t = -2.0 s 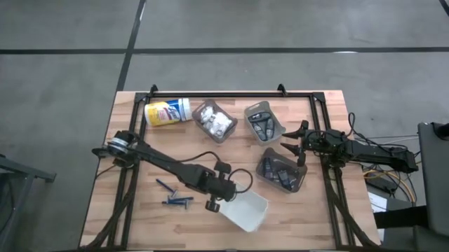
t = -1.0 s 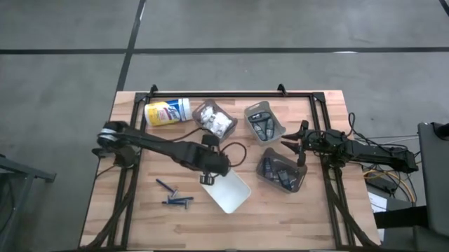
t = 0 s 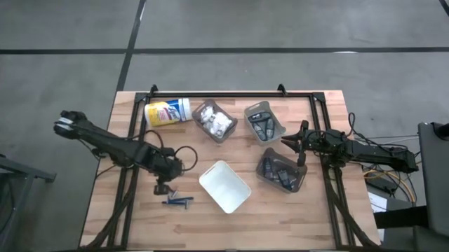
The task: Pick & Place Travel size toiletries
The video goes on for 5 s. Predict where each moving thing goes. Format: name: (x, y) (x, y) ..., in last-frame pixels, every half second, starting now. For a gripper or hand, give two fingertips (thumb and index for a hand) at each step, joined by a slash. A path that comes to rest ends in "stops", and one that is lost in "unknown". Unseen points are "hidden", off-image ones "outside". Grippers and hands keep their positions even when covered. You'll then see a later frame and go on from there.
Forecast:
blue disposable razor: (166, 188) (166, 188) (166, 188) (167, 186) (169, 182) (174, 184) (180, 187) (185, 188) (192, 189) (199, 189) (206, 189)
passerby's left hand: outside outside outside outside (36, 203)/(39, 207) (14, 199)/(17, 204) (39, 172)/(43, 176) (68, 139)/(73, 144) (59, 122)/(65, 127) (51, 104)/(56, 110) (44, 91)/(50, 97)
passerby's right hand: outside outside outside outside (8, 129)/(17, 125) (22, 117)/(30, 117) (33, 97)/(39, 97) (38, 74)/(44, 72) (53, 64)/(60, 64) (68, 54)/(76, 55) (80, 45)/(89, 46)
robot's left gripper: (174, 176)/(173, 177) (166, 177)/(165, 183) (168, 182)/(165, 189) (166, 180)/(165, 186) (167, 180)/(167, 181) (172, 184)/(171, 184) (178, 187)/(178, 188) (184, 187)/(183, 188) (194, 191)/(194, 192) (201, 190)/(201, 191) (210, 186)/(210, 187)

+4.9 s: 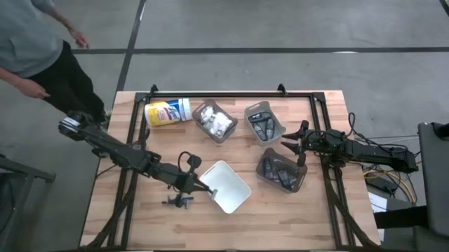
blue disposable razor: (204, 190) (212, 184) (219, 181) (226, 178) (224, 187) stops
passerby's left hand: (44, 90)/(50, 96) (43, 93)/(48, 99) (44, 92)/(48, 99) (44, 93)/(49, 99) (44, 96)/(50, 101) (56, 88)/(61, 93) (71, 55)/(77, 61) outside outside outside outside
passerby's right hand: (80, 46)/(88, 48) (79, 41)/(90, 40) (79, 42)/(87, 43) (76, 46)/(83, 48) (79, 47)/(87, 49) (90, 40)/(98, 42) (109, 32)/(115, 36) outside outside outside outside
robot's left gripper: (208, 187)/(208, 188) (216, 181)/(216, 182) (222, 178)/(222, 181) (225, 171)/(225, 176) (225, 172)/(225, 179) (211, 198)/(208, 205) (195, 201)/(193, 208) (183, 192)/(181, 199) stops

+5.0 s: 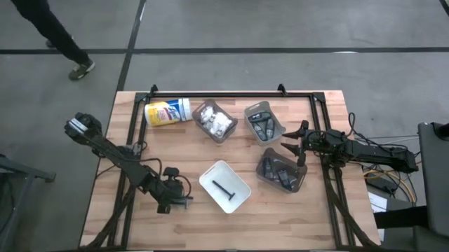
blue disposable razor: (180, 200) (182, 196) (184, 197) (194, 198) (204, 193) (217, 185) (228, 178) (234, 176) (240, 174) (235, 176) (223, 180)
robot's left gripper: (181, 192)/(180, 198) (181, 193)/(181, 194) (184, 196)/(184, 197) (192, 197)/(192, 198) (203, 190)/(202, 192) (215, 179)/(214, 180) (229, 177)/(229, 178) (240, 173)/(240, 175) (243, 172)/(243, 174) (238, 171)/(238, 177) (220, 183)/(220, 189)

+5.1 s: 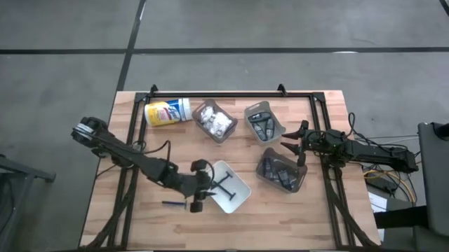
blue disposable razor: (175, 204) hidden hidden hidden hidden hidden hidden hidden (192, 205) (206, 195) (220, 180)
robot's left gripper: (216, 186)/(216, 192) (196, 202)/(196, 208) (182, 201)/(183, 207) (179, 199)/(180, 205) (180, 201)/(182, 207) (180, 200)/(181, 205) (180, 201)/(180, 202) (184, 206)/(185, 208) (198, 206)/(198, 208) (213, 193)/(213, 195) (226, 175)/(226, 177)

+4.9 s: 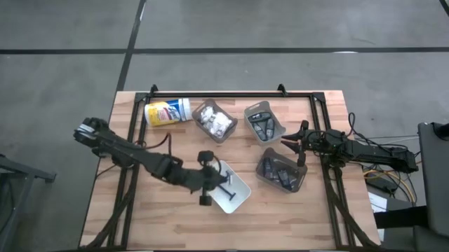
blue disposable razor: (218, 179) (227, 182) (229, 183) (233, 185) (236, 187) stops
robot's left gripper: (225, 178)/(225, 179) (235, 178)/(235, 180) (236, 182)/(236, 184) (235, 174)/(236, 180) (235, 174)/(236, 180) (223, 170)/(222, 176) (198, 160)/(197, 166) (184, 154)/(183, 160) (182, 153)/(182, 159) (179, 152)/(179, 158) (175, 152)/(174, 158)

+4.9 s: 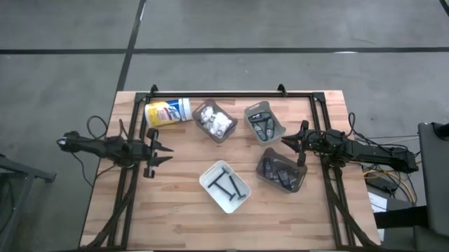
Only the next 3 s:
hand with black sleeve: outside outside outside outside (192, 244)/(180, 227) (188, 226)/(179, 213) (184, 211)/(178, 202)

